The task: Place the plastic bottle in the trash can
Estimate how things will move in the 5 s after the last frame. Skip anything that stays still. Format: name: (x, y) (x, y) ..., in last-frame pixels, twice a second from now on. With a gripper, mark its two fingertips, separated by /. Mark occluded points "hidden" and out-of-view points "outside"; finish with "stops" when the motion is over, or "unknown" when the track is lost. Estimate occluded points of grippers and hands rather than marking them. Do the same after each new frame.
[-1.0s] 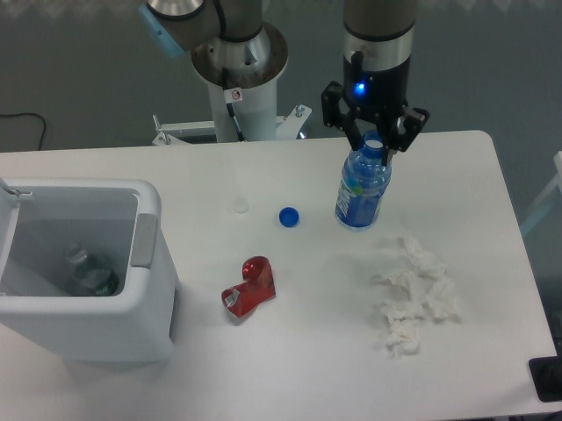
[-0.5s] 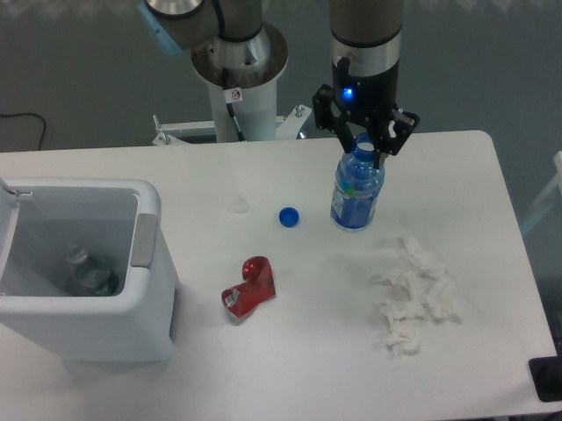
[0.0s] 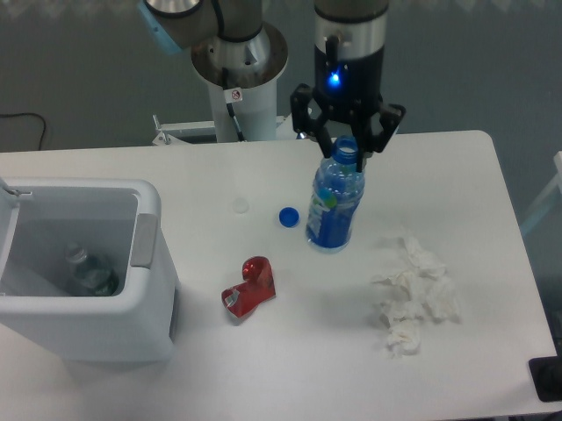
blue plastic bottle: (335, 198) (259, 195) (136, 175) (48, 169) (63, 190) (77, 216) (82, 231) (83, 240) (102, 290) stops
gripper: (348, 164)/(346, 164) (278, 137)/(276, 136) (152, 104)/(150, 103) (63, 103)/(60, 102) (81, 132)/(78, 130) (92, 169)/(87, 167) (95, 189)/(83, 183) (97, 203)/(82, 195) (117, 204)/(64, 177) (164, 196)/(110, 178) (335, 191)/(279, 177)

